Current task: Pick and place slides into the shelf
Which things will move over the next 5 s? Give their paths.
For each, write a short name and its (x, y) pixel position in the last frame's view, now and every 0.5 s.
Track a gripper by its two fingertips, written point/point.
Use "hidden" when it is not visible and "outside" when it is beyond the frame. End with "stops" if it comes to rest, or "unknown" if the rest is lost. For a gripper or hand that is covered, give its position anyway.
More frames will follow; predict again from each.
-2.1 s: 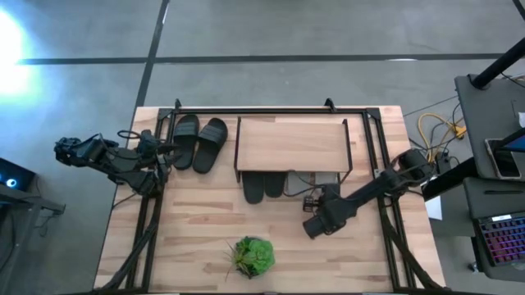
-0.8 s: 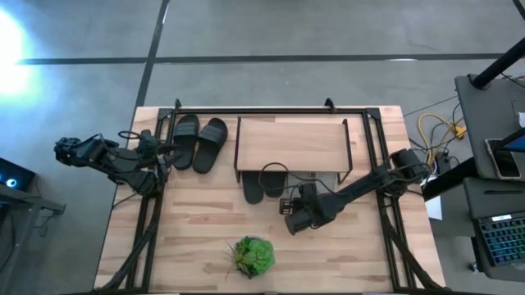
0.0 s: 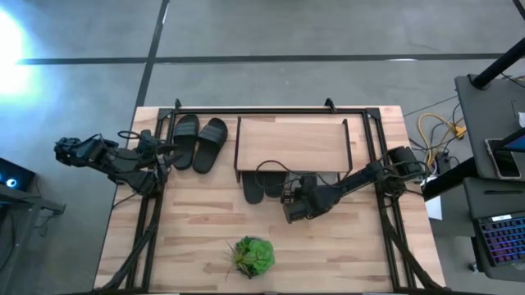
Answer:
robot's right gripper: (298, 191)/(298, 191) (313, 199)/(313, 199) (323, 202)/(323, 202) (326, 194)/(326, 194) (317, 196)/(317, 196) (281, 206)/(281, 206) (268, 202)/(268, 202) (273, 191)/(273, 191) (272, 199)/(272, 199) (254, 207)/(254, 207) (252, 203)/(252, 203)

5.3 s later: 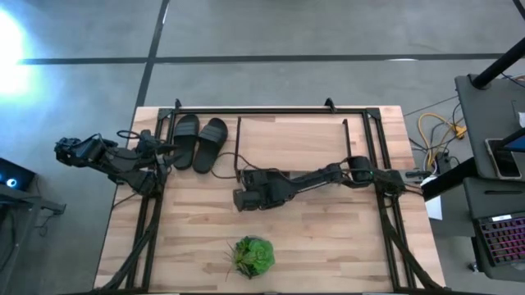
robot's left gripper: (181, 148)/(184, 155) (181, 148)/(184, 155) (181, 148)/(185, 155) (185, 148)/(187, 156) (176, 144)/(178, 148) (174, 133)/(179, 140) (185, 127)/(188, 137) (183, 130)/(184, 139) (187, 135)/(189, 143) (187, 126)/(189, 134) (188, 122)/(189, 125)
robot's right gripper: (250, 191)/(250, 191) (246, 195)/(246, 195) (249, 199)/(251, 199) (264, 164)/(273, 159) (273, 161)/(283, 156) (283, 158)/(294, 152) (284, 162)/(295, 156) (287, 160)/(298, 154) stops

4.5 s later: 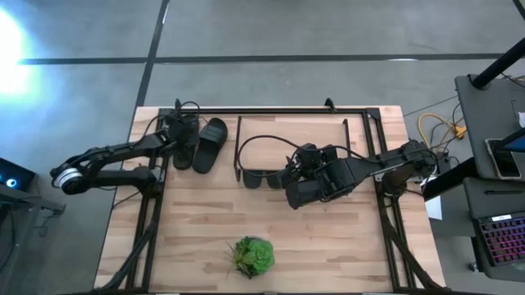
black slide with ribbed strap: (185, 142) (186, 138) (187, 130) (204, 126) (245, 134) (266, 139) (270, 144) (271, 145) stops
robot's left gripper: (187, 126)/(189, 134) (188, 122)/(189, 125) (185, 115)/(185, 115) (190, 101)/(190, 101) (245, 111)/(245, 111) (268, 120)/(268, 120) (272, 123)/(274, 127) (272, 122)/(274, 127) (275, 129)/(277, 134) (274, 135)/(275, 140) (272, 127)/(273, 132)
robot's right gripper: (288, 156)/(299, 151) (288, 157)/(299, 151) (288, 156)/(299, 151) (297, 138)/(309, 135) (310, 126)/(322, 125) (324, 118)/(334, 117) (325, 121)/(336, 119) (323, 127)/(333, 125) (317, 138)/(327, 136) stops

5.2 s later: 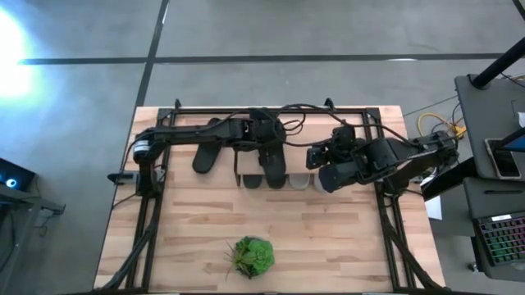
robot's left gripper: (274, 131)/(275, 136) (272, 135)/(273, 140) (273, 139)/(274, 144) (268, 138)/(269, 143) (227, 130)/(227, 135) (233, 136)/(234, 141) (246, 138)/(246, 139) (252, 134)/(252, 134) (255, 136)/(255, 136) (246, 130)/(246, 130) (216, 122)/(216, 123)
robot's right gripper: (314, 143)/(324, 142) (313, 153)/(323, 151) (310, 164)/(310, 164) (308, 165)/(308, 165) (307, 163)/(307, 163) (304, 159)/(304, 159) (305, 159)/(305, 159) (309, 156)/(309, 156) (313, 155)/(313, 155) stops

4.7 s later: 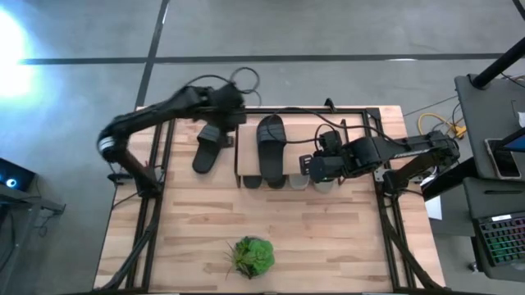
black slide with ribbed strap: (210, 145) (210, 145) (210, 145) (210, 145) (210, 145) (210, 143) (207, 138) (228, 133) (274, 131) (300, 136) (310, 143)
robot's left gripper: (238, 124)/(238, 124) (204, 125)/(205, 132) (199, 133)/(201, 145) (208, 135)/(210, 147) (213, 128)/(216, 139) (217, 128)/(217, 131) (210, 121)/(210, 121) (219, 108)/(219, 108) (271, 106)/(271, 106) (301, 113)/(301, 113) (309, 120)/(309, 120)
robot's right gripper: (314, 155)/(314, 155) (315, 154)/(315, 154) (315, 154)/(315, 154) (316, 157)/(316, 157) (316, 157)/(316, 157) (316, 157)/(316, 157) (317, 155)/(318, 155) (327, 143)/(327, 143) (337, 123)/(337, 123) (352, 113)/(352, 113) (361, 115)/(361, 115)

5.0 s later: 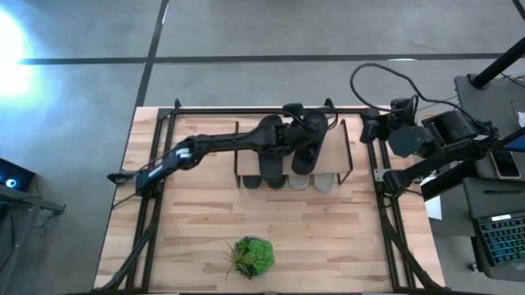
black slide with ribbed strap: (310, 143) (308, 146) (309, 146) (309, 146) (309, 147) (309, 147) (309, 147) (307, 147) (302, 147) stops
robot's left gripper: (309, 120)/(309, 120) (308, 123)/(308, 124) (307, 120)/(309, 129) (305, 132)/(307, 141) (303, 136)/(304, 147) (278, 135)/(278, 147) (249, 130)/(251, 142) (235, 127)/(239, 138) (232, 124)/(237, 134) (232, 129)/(237, 139) (233, 132)/(238, 142)
robot's right gripper: (361, 115)/(361, 115) (355, 128)/(355, 128) (357, 129)/(357, 129) (359, 129)/(359, 129) (356, 142)/(356, 142) (342, 143)/(342, 143) (330, 141)/(330, 141) (324, 140)/(324, 140) (315, 139)/(315, 139) (326, 149)/(326, 149) (315, 161)/(315, 161)

